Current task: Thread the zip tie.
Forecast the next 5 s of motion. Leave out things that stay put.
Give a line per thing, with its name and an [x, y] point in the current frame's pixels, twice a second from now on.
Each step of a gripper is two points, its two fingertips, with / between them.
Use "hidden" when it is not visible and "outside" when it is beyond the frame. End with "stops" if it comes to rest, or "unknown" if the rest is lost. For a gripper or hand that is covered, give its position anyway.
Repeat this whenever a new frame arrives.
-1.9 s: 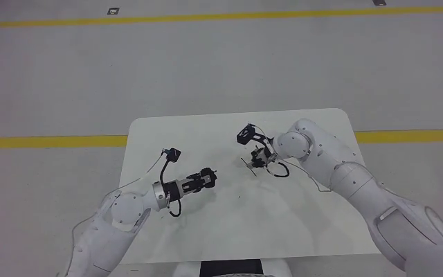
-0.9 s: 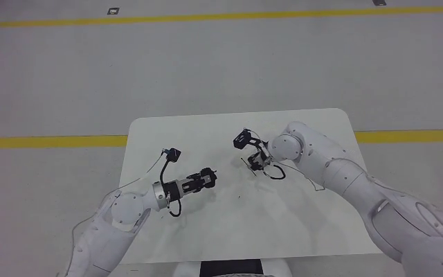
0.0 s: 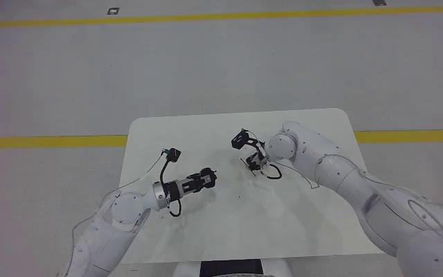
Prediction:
black zip tie: [248, 167] [248, 166] [248, 165] [248, 163] [246, 151] [242, 150] [230, 143] [223, 139] stops
black zip tie: [206, 176] [206, 176] [206, 176] [206, 176] [206, 176] [206, 176] [206, 171] [204, 166] [202, 159] stops
left gripper: [213, 172]/[213, 175] [213, 172]/[213, 175] [213, 172]/[213, 175] [213, 172]/[213, 175] [213, 172]/[213, 175] [213, 172]/[213, 175] [212, 167]/[212, 169] [211, 160]/[211, 162] [208, 153]/[208, 155] stops
right gripper: [247, 166]/[248, 166] [247, 165]/[248, 164] [247, 163]/[248, 163] [246, 162]/[248, 161] [244, 150]/[245, 148] [240, 150]/[241, 148] [228, 143]/[230, 141] [221, 139]/[223, 137] [221, 141]/[223, 139] stops

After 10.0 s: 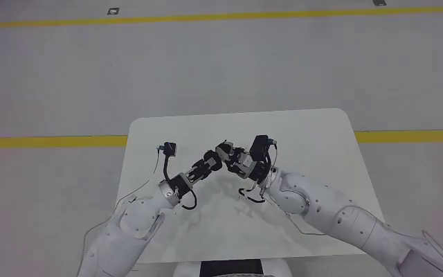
black zip tie: [217, 150] [220, 147] [218, 143] [215, 144] stops
right gripper: [215, 149]/[217, 146] [214, 154]/[224, 139] [220, 157]/[237, 132] [227, 159]/[248, 128] [226, 162]/[249, 128] [225, 165]/[248, 130] [218, 165]/[242, 129] [211, 165]/[236, 129] [212, 159]/[233, 134] [213, 154]/[229, 138] [213, 153]/[224, 140]

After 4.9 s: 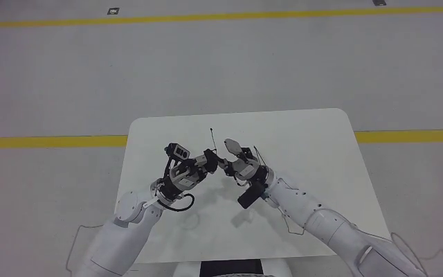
right gripper: [213, 154]/[225, 140] [213, 152]/[222, 142] [213, 153]/[222, 142] [214, 151]/[222, 142] [215, 150]/[221, 142] [215, 148]/[221, 141] [218, 146]/[221, 142] [216, 151]/[225, 141] [213, 156]/[227, 139] [213, 155]/[226, 137] [213, 152]/[226, 135]

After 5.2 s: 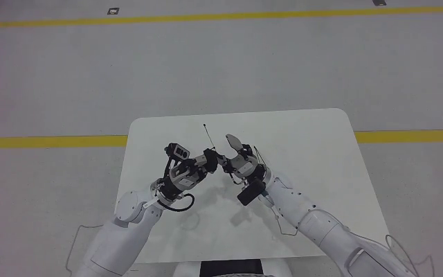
black zip tie: [210, 138] [206, 140] [204, 139] [204, 140] [204, 140] [204, 140] [204, 139] [205, 139] [212, 139] [218, 139] [220, 140]
right gripper: [213, 151]/[226, 134] [213, 146]/[224, 136] [212, 145]/[222, 137] [212, 145]/[220, 139] [212, 145]/[218, 140] [213, 145]/[216, 141] [213, 145]/[215, 142] [213, 146]/[215, 143] [214, 147]/[216, 145] stops

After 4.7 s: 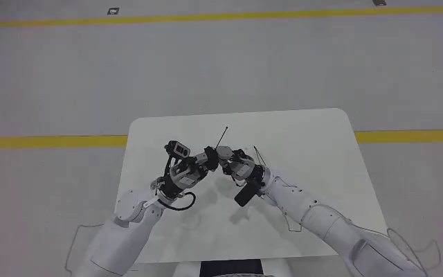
black zip tie: [220, 139] [221, 140] [221, 141] [220, 142] [215, 146] [213, 147] [213, 148] [216, 150] stops
right gripper: [216, 149]/[217, 148] [218, 148]/[220, 147] [220, 148]/[222, 146] [221, 148]/[223, 145] [221, 149]/[223, 146] [219, 150]/[221, 147] [218, 151]/[220, 148] [217, 151]/[219, 148] [216, 153]/[218, 150] [215, 154]/[217, 151] [219, 154]/[228, 144]

